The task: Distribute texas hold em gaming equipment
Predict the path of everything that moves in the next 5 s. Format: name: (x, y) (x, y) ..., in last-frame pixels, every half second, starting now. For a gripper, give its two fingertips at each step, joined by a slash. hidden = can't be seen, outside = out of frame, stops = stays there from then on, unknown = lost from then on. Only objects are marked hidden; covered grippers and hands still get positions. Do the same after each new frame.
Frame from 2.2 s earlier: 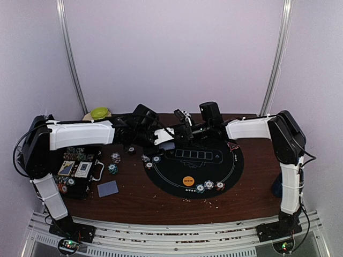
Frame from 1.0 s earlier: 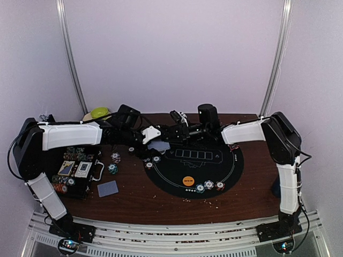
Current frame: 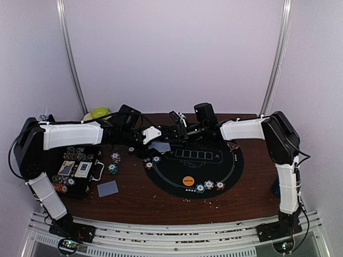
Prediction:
blue-backed playing card: (160, 146) (158, 147) (158, 148) (158, 147) (158, 147) (160, 146) (161, 145) (162, 145) (163, 145) (165, 142) (175, 130)
right gripper: (160, 139)/(161, 142) (157, 145)/(158, 149) (157, 147)/(158, 150) (160, 144)/(161, 147) (161, 144)/(162, 147) (160, 144)/(161, 147) (164, 143)/(165, 146) (166, 143)/(167, 145) (168, 144)/(168, 145) (170, 140)/(171, 142) (181, 128)/(182, 130)

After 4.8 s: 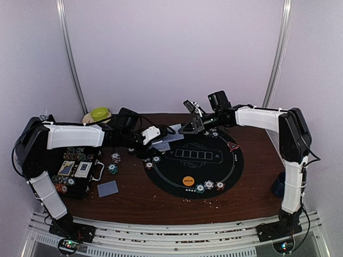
blue-backed playing card: (173, 133) (181, 123) (188, 116) (190, 120) (188, 124) (188, 123) (188, 125) stops
right gripper: (178, 131)/(179, 133) (188, 123)/(188, 124) (193, 115)/(193, 117) (194, 120)/(194, 121) (191, 124)/(192, 125) (191, 123)/(192, 125) (190, 124)/(190, 126) (188, 125)/(189, 127) stops

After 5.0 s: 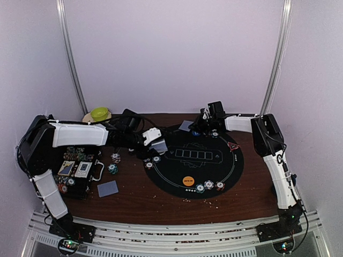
right gripper: (188, 126)/(189, 128) (188, 125)/(189, 128) (187, 128)/(189, 131) (185, 131)/(188, 135) (184, 132)/(187, 136) (181, 130)/(185, 135) (169, 136)/(171, 141) (164, 135)/(167, 140) (161, 138)/(163, 142) (159, 141)/(160, 145) (163, 142)/(164, 144)

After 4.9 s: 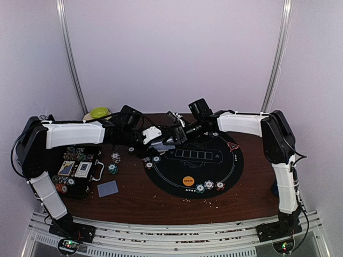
deck of blue-backed cards: (159, 147) (159, 146) (159, 146) (159, 145) (158, 143) (158, 141) stops
blue-backed playing card: (164, 145) (164, 144) (167, 143) (173, 137) (177, 135) (169, 152) (162, 169) (160, 170) (159, 171) stops
left gripper: (160, 143)/(160, 154) (160, 142)/(160, 153) (160, 142)/(160, 153) (160, 142)/(160, 153) (159, 140)/(159, 151) (158, 138)/(158, 149) stops
right gripper: (163, 142)/(163, 145) (167, 140)/(167, 142) (171, 139)/(171, 141) (178, 134)/(178, 136) (182, 133)/(183, 134) (174, 148)/(175, 150) (166, 164)/(168, 165) (164, 165)/(165, 166) (163, 167)/(164, 169) (161, 168)/(163, 169) (160, 165)/(164, 168)

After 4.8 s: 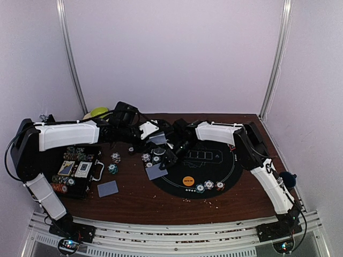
deck of blue-backed cards: (157, 139) (157, 139) (157, 140) (158, 141) (159, 144) (160, 148) (160, 149) (160, 149) (161, 149) (161, 147) (161, 144)
blue-backed playing card: hidden hidden hidden hidden (159, 144) (160, 147) (161, 148) (163, 147) (170, 143) (192, 143) (219, 156)
left gripper: (158, 135)/(158, 147) (158, 135)/(158, 147) (158, 136)/(158, 147) (158, 137)/(158, 148) (160, 140)/(160, 152) (161, 144)/(161, 154) (161, 145)/(161, 156) (162, 145)/(161, 156) (162, 145)/(161, 156) (162, 143)/(162, 154) (162, 141)/(162, 152)
right gripper: (159, 167)/(162, 169) (160, 162)/(166, 166) (168, 148)/(174, 152) (176, 134)/(182, 138) (166, 137)/(170, 143) (161, 141)/(164, 145) (162, 143)/(164, 146) (167, 143)/(168, 146) (176, 141)/(177, 143) (199, 141)/(200, 143) (225, 154)/(226, 156)

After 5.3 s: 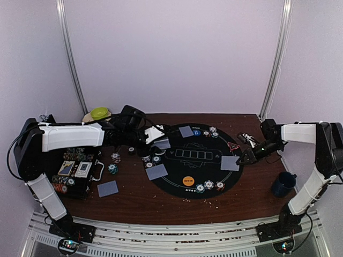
blue-backed playing card: (230, 163) (230, 167) (229, 170) (229, 173) stops
right gripper: (236, 162)/(237, 164) (236, 167)/(237, 169) (236, 171)/(237, 173) (236, 170)/(238, 175) (232, 152)/(239, 157) (216, 113)/(229, 118) (198, 121)/(210, 126) (181, 129)/(191, 134) (175, 132)/(184, 137) (174, 134)/(182, 139) (172, 136)/(179, 141)

